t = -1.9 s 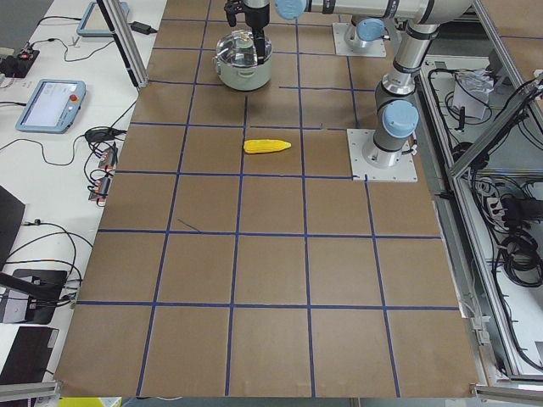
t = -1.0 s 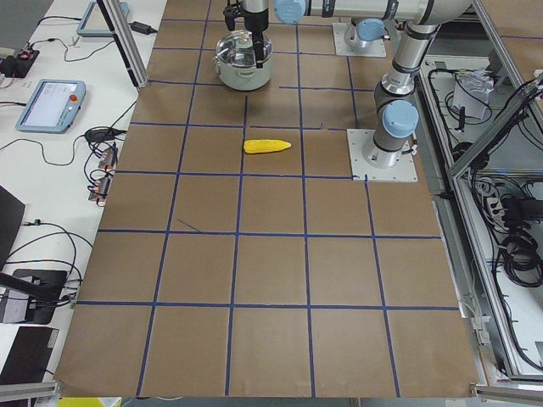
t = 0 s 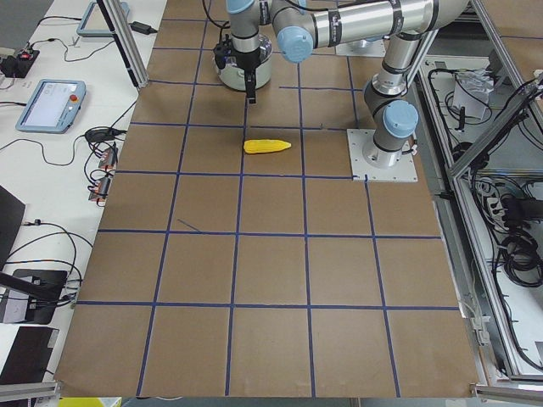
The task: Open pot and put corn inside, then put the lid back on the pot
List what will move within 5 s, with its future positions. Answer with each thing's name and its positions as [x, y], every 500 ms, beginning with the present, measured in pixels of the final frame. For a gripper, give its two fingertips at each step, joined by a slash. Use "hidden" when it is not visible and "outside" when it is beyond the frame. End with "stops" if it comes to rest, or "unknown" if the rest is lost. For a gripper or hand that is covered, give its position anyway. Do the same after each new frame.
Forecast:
yellow corn cob: [266, 146] [266, 146] [266, 146] [266, 146] [266, 146] [266, 146] [265, 146] [264, 146] [263, 137] [262, 127] [260, 115]
glass pot lid: [243, 47] [243, 47] [243, 47] [243, 47] [243, 47] [243, 47] [243, 47] [243, 47] [243, 42] [243, 37] [243, 31]
robot's left gripper: [253, 112]/[252, 94] [258, 125]/[254, 107] [258, 129]/[254, 112] [257, 138]/[254, 121] [261, 146]/[257, 130] [259, 154]/[255, 138] [256, 154]/[253, 140] [253, 150]/[251, 143] [251, 145]/[250, 141] [249, 133]/[248, 129] [247, 120]/[246, 116]
robot's right gripper: outside [253, 14]/[249, 2] [246, 26]/[244, 13] [240, 32]/[241, 20] [241, 39]/[242, 27] [245, 44]/[247, 31] [246, 43]/[247, 32] [246, 43]/[247, 35] [246, 44]/[247, 37] [245, 41]/[246, 34] [246, 23]/[246, 17]

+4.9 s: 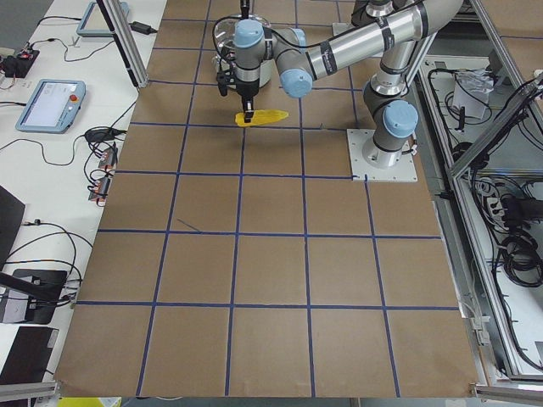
yellow corn cob: [260, 118] [259, 89] [258, 59] [250, 46] [242, 39] [239, 38] [240, 41] [242, 49] [244, 56] [245, 62] [244, 64]
robot's left gripper: [248, 122]/[247, 118] [244, 97]/[244, 93] [246, 64]/[245, 60] [240, 50]/[239, 46] [230, 45]/[228, 42] [228, 43]/[227, 40] [230, 45]/[228, 42] [229, 49]/[228, 46] [230, 53]/[226, 40] [226, 56]/[224, 43] [214, 64]/[216, 50]
robot's right gripper: [246, 26]/[246, 19] outside outside outside outside outside outside outside outside outside outside

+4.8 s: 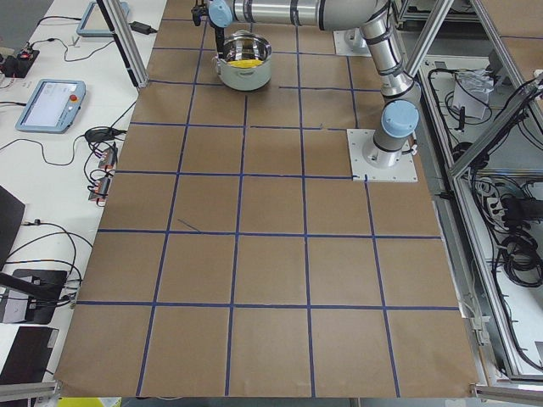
robot's left gripper: [218, 60]/[219, 47] [215, 75]/[217, 61] [235, 105]/[237, 88] [244, 110]/[247, 93] [248, 110]/[250, 92] [248, 99]/[250, 83] [250, 94]/[252, 78] stops
robot's right gripper: outside [268, 4]/outside [250, 22]/[249, 16] [242, 31]/[241, 25] [244, 36]/[243, 30] [244, 39]/[244, 33] [245, 40]/[245, 34] [247, 44]/[246, 37] [249, 44]/[248, 38] [243, 38]/[242, 26] [236, 10]/outside

